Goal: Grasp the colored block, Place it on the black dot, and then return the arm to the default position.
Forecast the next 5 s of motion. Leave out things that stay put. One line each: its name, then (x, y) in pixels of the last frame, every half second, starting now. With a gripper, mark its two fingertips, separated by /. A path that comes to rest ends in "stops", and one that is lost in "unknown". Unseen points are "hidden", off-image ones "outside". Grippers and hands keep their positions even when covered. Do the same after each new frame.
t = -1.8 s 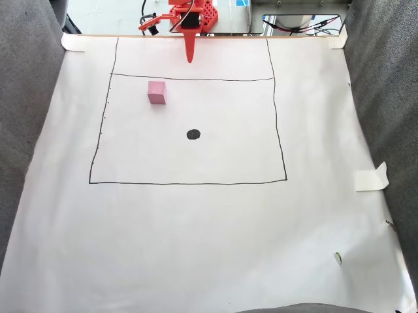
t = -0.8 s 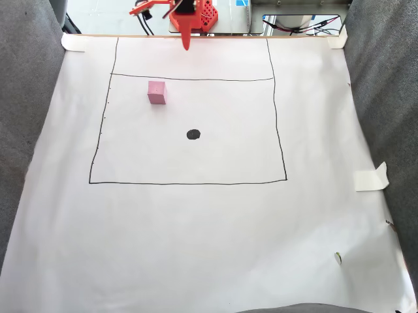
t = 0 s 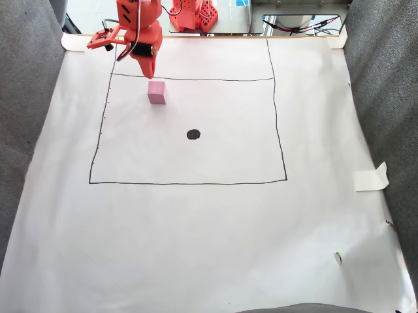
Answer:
gripper: (153, 79)/(153, 79) (157, 73)/(157, 73) (154, 79)/(154, 80) (155, 80)/(155, 81) (156, 78)/(153, 92) (158, 74)/(154, 94) (160, 74)/(156, 97) (160, 76)/(156, 99) stops

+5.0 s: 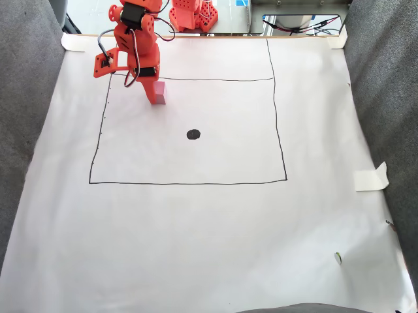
pink cube block: (157, 93) (162, 89) (166, 86) (179, 88) (194, 99) (197, 112) (194, 121) (192, 126) (192, 129) stops
gripper: (158, 83)/(154, 100) (159, 85)/(157, 95) (161, 83)/(159, 89) (177, 85)/(176, 92) (193, 97)/(191, 103) (199, 110)/(197, 116) (192, 120)/(190, 126) (190, 122)/(188, 128) (190, 125)/(187, 131) (189, 128)/(187, 134) (192, 126)/(190, 132)

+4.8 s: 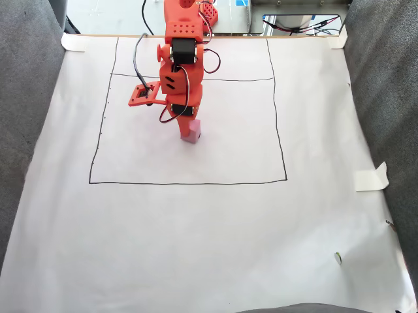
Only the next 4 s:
gripper: (191, 127)/(189, 133) (192, 123)/(191, 130) (192, 121)/(191, 129) (193, 117)/(190, 135) (188, 96)/(181, 121) (182, 52)/(182, 52) (191, 36)/(191, 36) (188, 56)/(188, 56) (189, 66)/(189, 66)

